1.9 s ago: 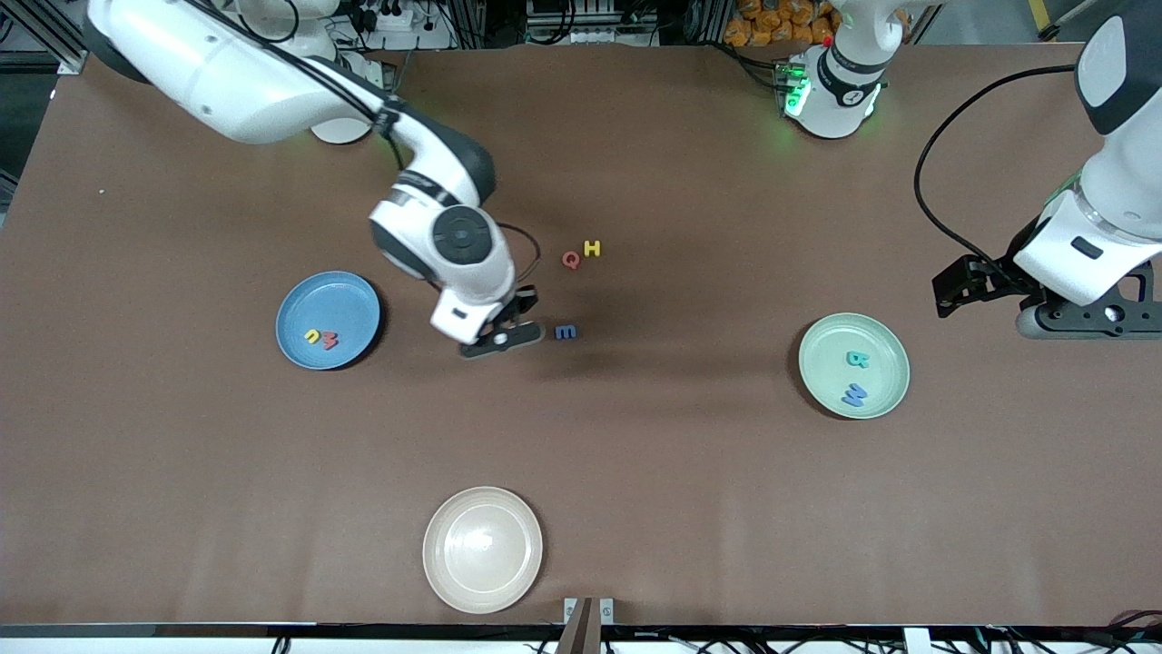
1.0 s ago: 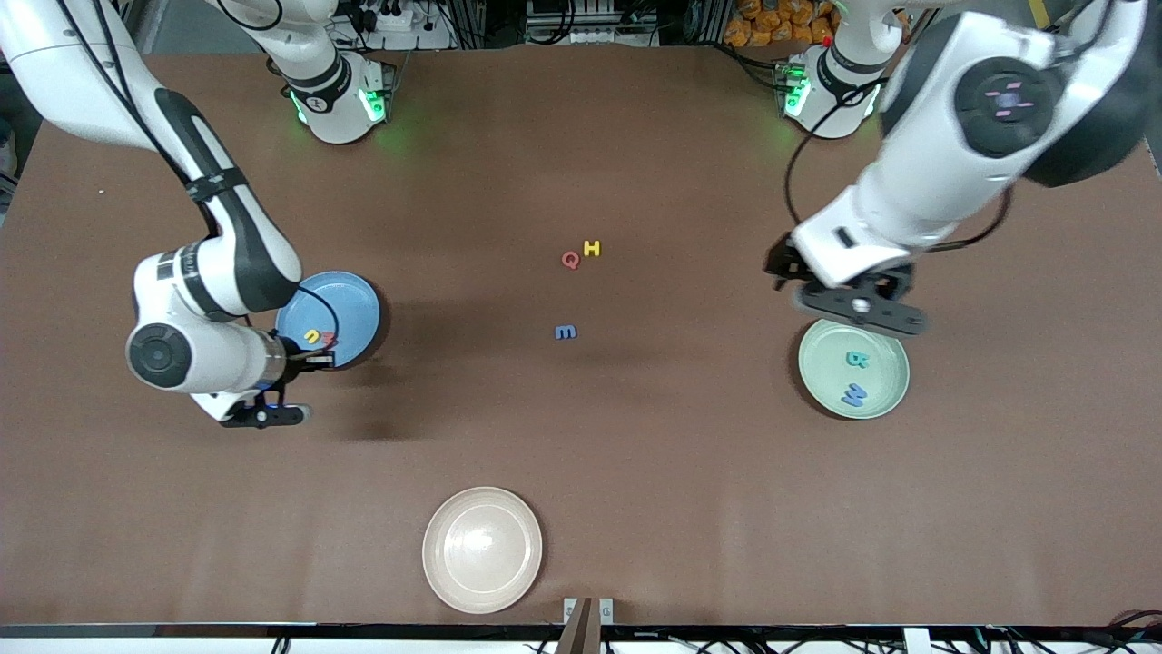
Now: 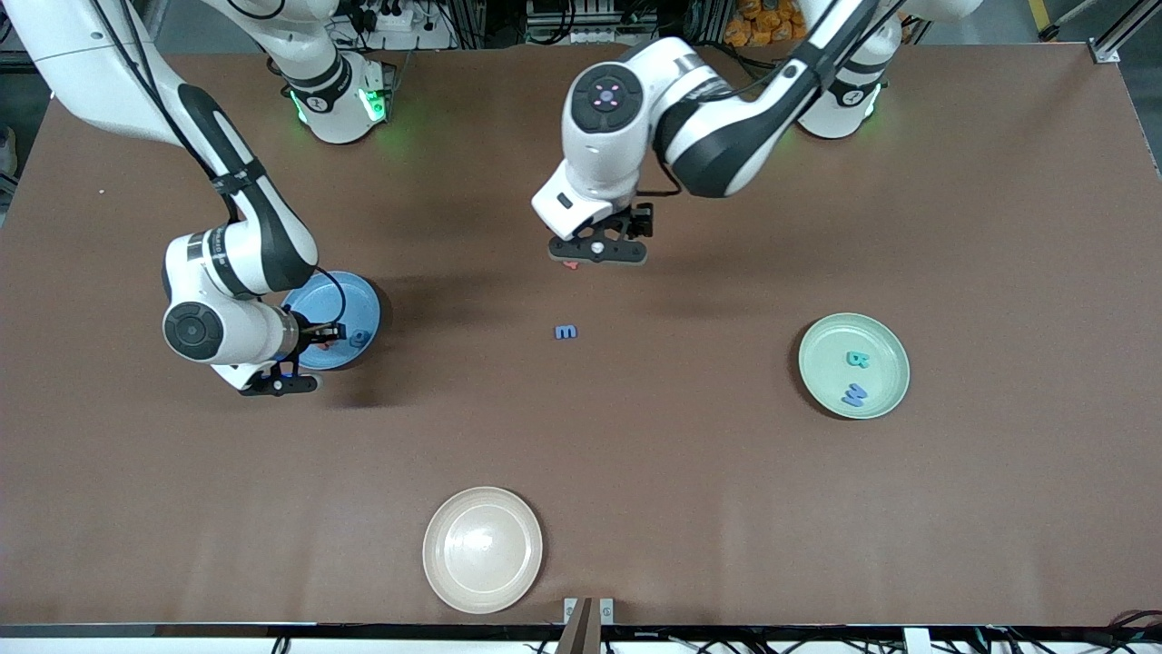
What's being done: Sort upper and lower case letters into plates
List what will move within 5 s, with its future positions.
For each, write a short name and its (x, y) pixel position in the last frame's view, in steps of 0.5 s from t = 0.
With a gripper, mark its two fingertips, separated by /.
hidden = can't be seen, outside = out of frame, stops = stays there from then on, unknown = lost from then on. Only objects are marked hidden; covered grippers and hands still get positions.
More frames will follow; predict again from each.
yellow letter H: hidden (592, 249) (592, 249) (592, 249) (592, 249) hidden hidden hidden hidden (616, 273) hidden
robot's left gripper: (571, 235)/(627, 239) (546, 238)/(597, 235) (553, 230)/(600, 230) (566, 226)/(611, 227) (579, 239)/(623, 241) (579, 244)/(621, 246) (580, 247)/(621, 249) (581, 249)/(616, 251) (590, 254)/(608, 255) (603, 274)/(624, 273) (679, 307)/(701, 305)
robot's right gripper: (307, 335)/(337, 333) (316, 354)/(365, 351) (347, 363)/(396, 360) (364, 365)/(412, 362) (368, 365)/(416, 362) (377, 365)/(425, 363) (377, 365)/(425, 364) (376, 366)/(425, 364) (376, 366)/(424, 364) (379, 368)/(428, 368) (454, 350)/(504, 346)

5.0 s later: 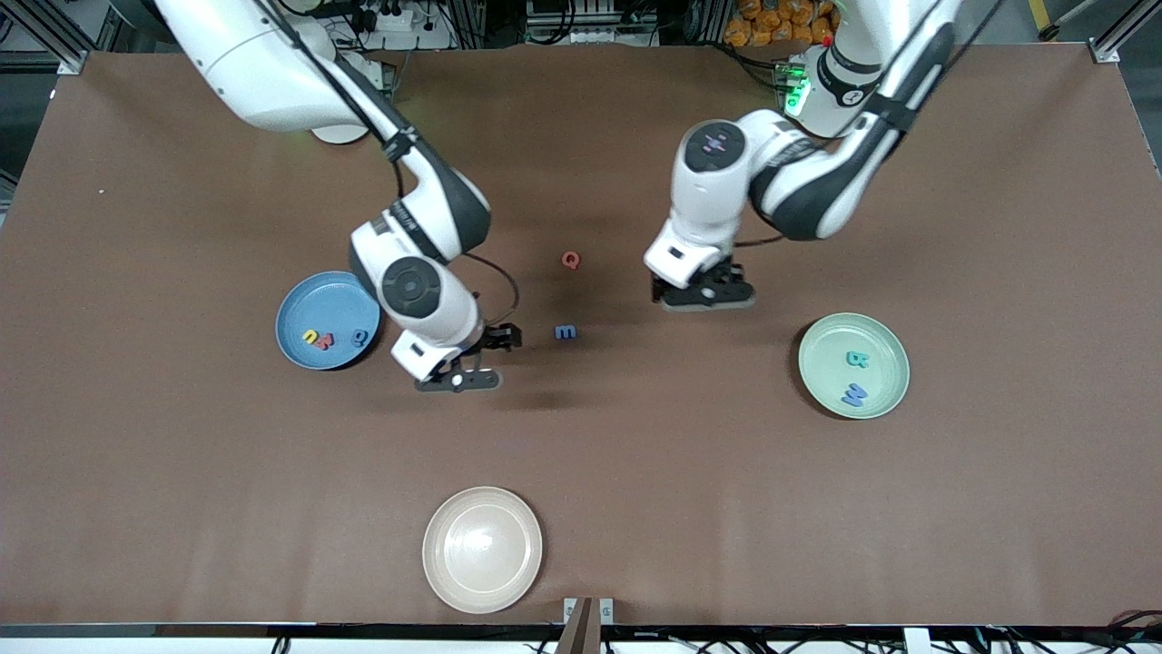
robot's left gripper: (679, 307)/(701, 305) (792, 324)/(816, 322) (870, 345)/(893, 342) (864, 363)/(886, 360) (848, 369)/(869, 365) (838, 384)/(881, 377) (834, 389)/(892, 382) (831, 377)/(892, 368) (837, 362)/(902, 351) (846, 340)/(912, 327) (845, 331)/(912, 318)
robot's right gripper: (454, 350)/(504, 346) (503, 323)/(547, 338) (534, 318)/(569, 348) (543, 312)/(570, 349) (547, 320)/(568, 359) (551, 315)/(572, 353) (554, 319)/(573, 351) (557, 324)/(572, 348) (559, 326)/(571, 344) stops

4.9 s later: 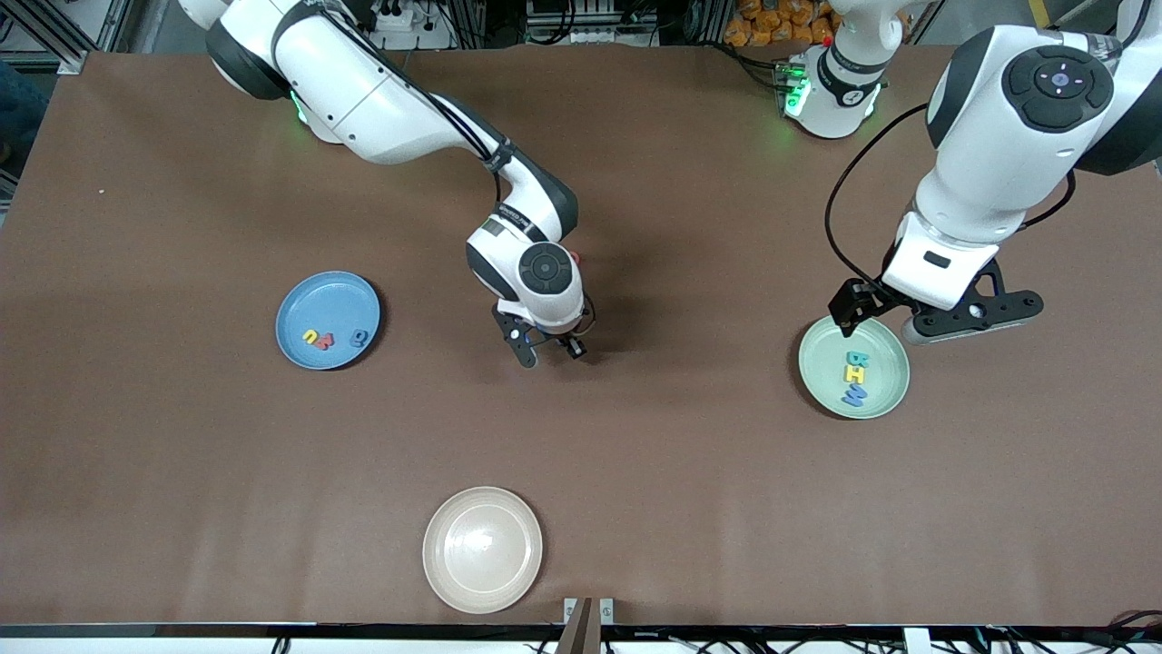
robot's left gripper: (847, 332)/(913, 318) (816, 322)/(883, 312) (754, 301)/(820, 297) (656, 274)/(717, 274) (594, 257)/(650, 259) (566, 254)/(616, 257) (551, 247)/(599, 251) (546, 258)/(591, 258) stops
robot's right gripper: (560, 330)/(567, 342) (543, 336)/(550, 347) (459, 336)/(469, 347) (369, 327)/(381, 335) (308, 326)/(321, 332) (304, 322)/(319, 328) (275, 316)/(317, 329) (190, 312)/(247, 319) (87, 269)/(157, 275) (102, 251)/(175, 255) (110, 252)/(182, 255)

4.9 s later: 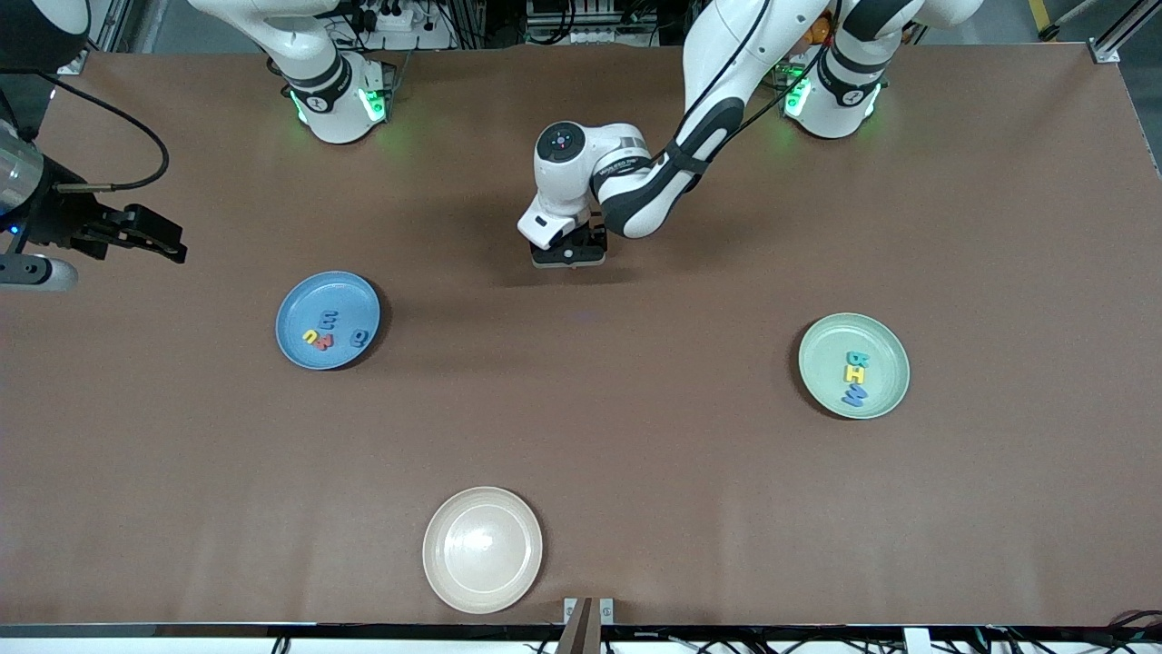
red letter Q: hidden (572, 269) hidden hidden hidden hidden hidden hidden hidden (862, 376) (862, 376)
robot's left gripper: (549, 258)/(587, 256) (557, 260)/(574, 258) (581, 310)/(599, 306) (697, 377)/(716, 372) (826, 389)/(846, 387) (849, 384)/(868, 383) (859, 374)/(878, 372) (855, 371)/(878, 369) (863, 357)/(923, 354) (898, 302)/(970, 295) (948, 276)/(1025, 265)

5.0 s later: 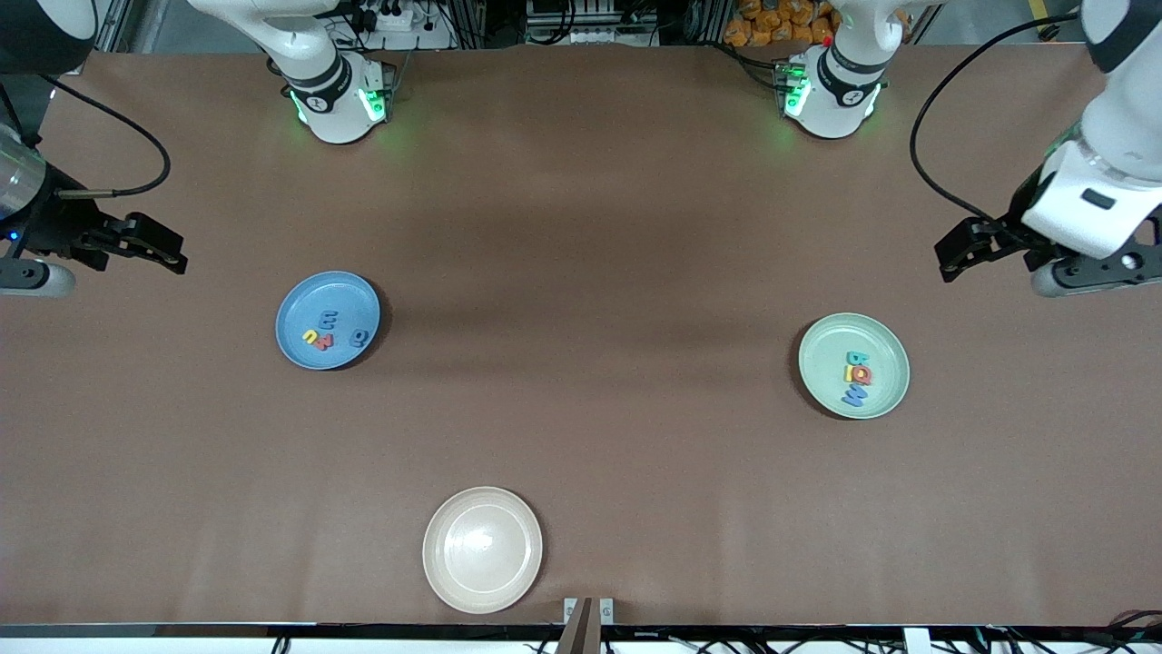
robot's left gripper: (948, 276)/(1025, 265) (997, 274)/(1074, 262) (1037, 268)/(1112, 252) (1043, 264)/(1120, 247) (1042, 261)/(1120, 245) (1029, 259)/(1108, 247) (1037, 259)/(1117, 246) (1045, 253)/(1125, 241) (1062, 249)/(1142, 235) stops

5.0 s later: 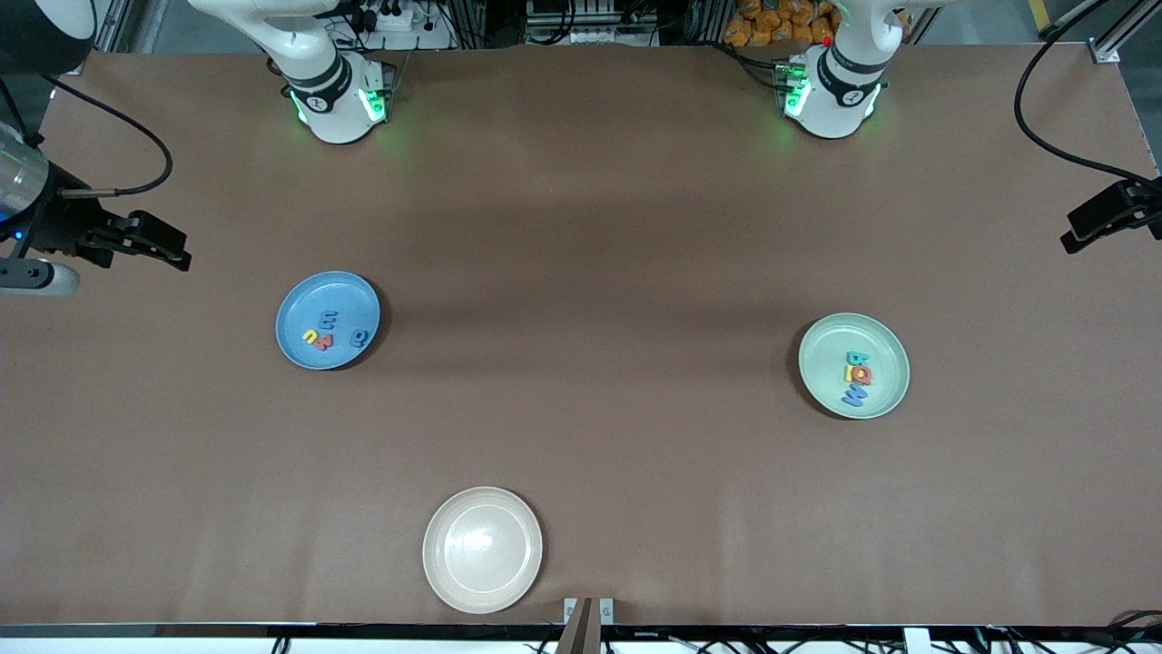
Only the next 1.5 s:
robot's left gripper: (1069, 248)/(1150, 233) (1038, 244)/(1122, 239) (1020, 242)/(1103, 241) (1012, 244)/(1092, 242)

